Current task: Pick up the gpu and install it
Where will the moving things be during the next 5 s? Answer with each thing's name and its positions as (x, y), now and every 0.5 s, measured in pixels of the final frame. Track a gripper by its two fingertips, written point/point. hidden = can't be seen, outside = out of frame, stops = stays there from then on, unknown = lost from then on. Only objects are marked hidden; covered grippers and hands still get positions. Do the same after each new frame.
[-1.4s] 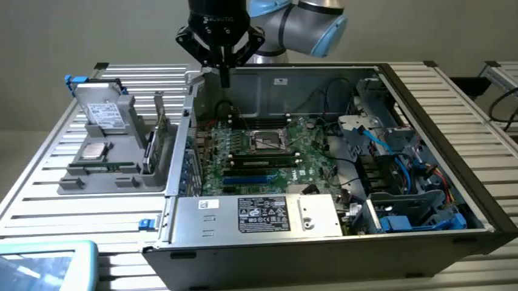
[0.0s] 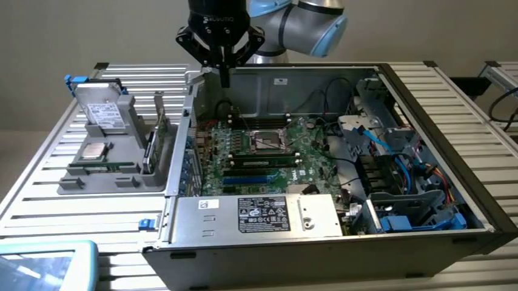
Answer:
gripper: (224, 83)/(224, 83) (214, 83)/(213, 83) (200, 84)/(200, 84) (187, 84)/(186, 84) (173, 85)/(173, 85) (160, 86)/(159, 86) (151, 87)/(151, 87) (147, 89)/(147, 89) (145, 91)/(144, 91) (144, 93)/(143, 93) (142, 95)/(142, 95)

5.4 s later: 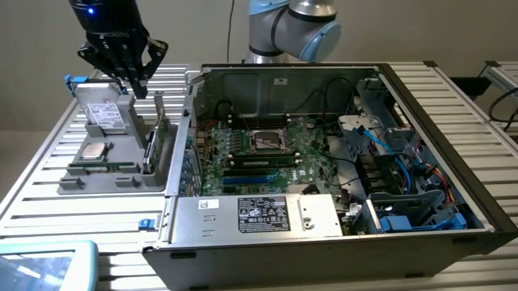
gripper: (142, 94)/(142, 94) (142, 92)/(141, 92) (141, 92)/(141, 92) (141, 92)/(141, 92) (140, 92)/(140, 92) (140, 92)/(140, 92) (143, 92)/(136, 92) (148, 92)/(129, 91) (150, 95)/(127, 95) (149, 99)/(127, 99) (149, 102)/(127, 101)

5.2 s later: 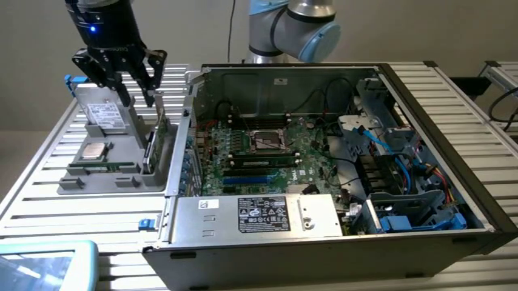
gripper: (150, 103)/(128, 103) (150, 107)/(128, 107) (149, 111)/(127, 110) (149, 114)/(128, 114) (151, 118)/(130, 117) (152, 121)/(132, 120) (153, 125)/(133, 124) (154, 128)/(135, 127) (155, 130)/(135, 130) (156, 132)/(137, 132) (158, 134)/(138, 135)

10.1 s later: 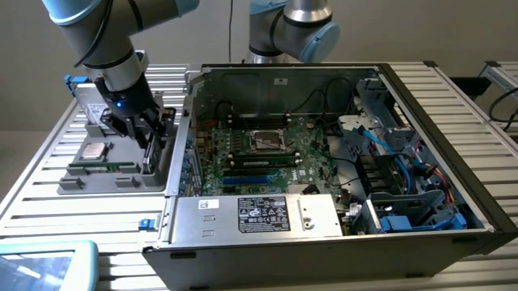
green graphics card: (155, 142) (154, 143) (153, 145) (153, 145) (151, 142) (149, 135) (146, 127) (143, 118) (141, 110) (142, 101) (147, 91)
gripper: (162, 144)/(144, 144) (161, 144)/(146, 144) (158, 144)/(149, 145) (157, 144)/(149, 145) (155, 139)/(147, 139) (153, 132)/(144, 132) (149, 124)/(141, 124) (146, 116)/(137, 116) (143, 107)/(133, 107) (144, 97)/(134, 97) (149, 87)/(138, 87)

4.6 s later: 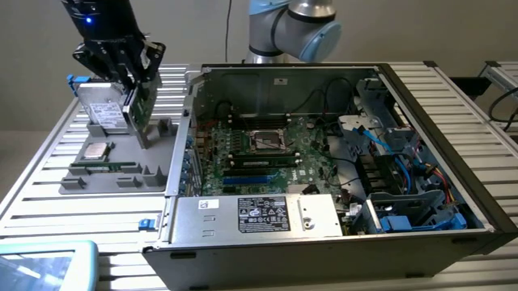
green graphics card: (142, 99) (148, 89) (153, 80) (157, 71) (168, 69) (181, 68) (193, 69) (206, 71) (218, 73) (230, 75) (242, 77)
gripper: (145, 95)/(135, 95) (150, 85)/(139, 85) (155, 74)/(144, 74) (161, 64)/(149, 64) (172, 60)/(160, 59) (186, 60)/(174, 60) (199, 60)/(188, 60) (212, 61)/(200, 60) (224, 61)/(213, 61) (235, 64)/(224, 63) (245, 68)/(234, 67)

